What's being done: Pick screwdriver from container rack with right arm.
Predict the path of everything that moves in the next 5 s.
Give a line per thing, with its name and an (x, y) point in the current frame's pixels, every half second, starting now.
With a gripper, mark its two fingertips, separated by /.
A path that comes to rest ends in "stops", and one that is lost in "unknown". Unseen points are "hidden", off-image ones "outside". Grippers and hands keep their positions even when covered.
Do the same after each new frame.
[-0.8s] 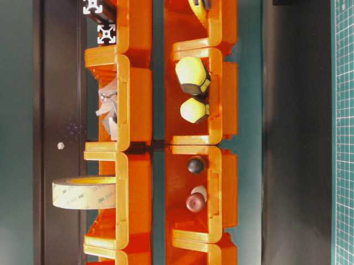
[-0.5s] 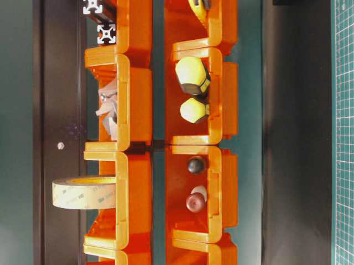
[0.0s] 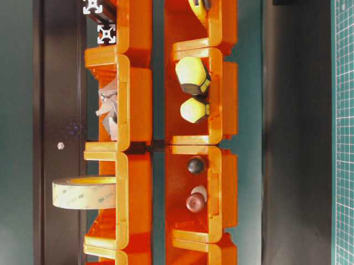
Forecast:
large yellow and black screwdriver: (194, 78) (194, 78) (194, 78) (194, 78) (194, 78) (194, 78) (195, 78) (194, 75) (173, 70) (140, 53) (131, 39)
black robot gripper: outside (69, 19)/(136, 0) (92, 34)/(160, 14) (117, 48)/(186, 29) (142, 70)/(212, 54) (158, 89)/(220, 78) (174, 87)/(217, 80) (181, 82)/(214, 77) (157, 75)/(191, 71) (119, 56)/(158, 48) (103, 36)/(149, 21)

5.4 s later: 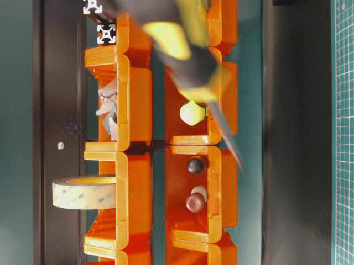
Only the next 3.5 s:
large yellow and black screwdriver: (192, 65) (333, 107) (345, 123) (353, 120) hidden hidden hidden hidden
black robot gripper: (157, 44)/(206, 23) (303, 108)/(352, 89) (323, 121)/(353, 102) (349, 122)/(353, 98) (353, 102)/(353, 57) (335, 75)/(353, 23) (202, 44)/(254, 5) outside

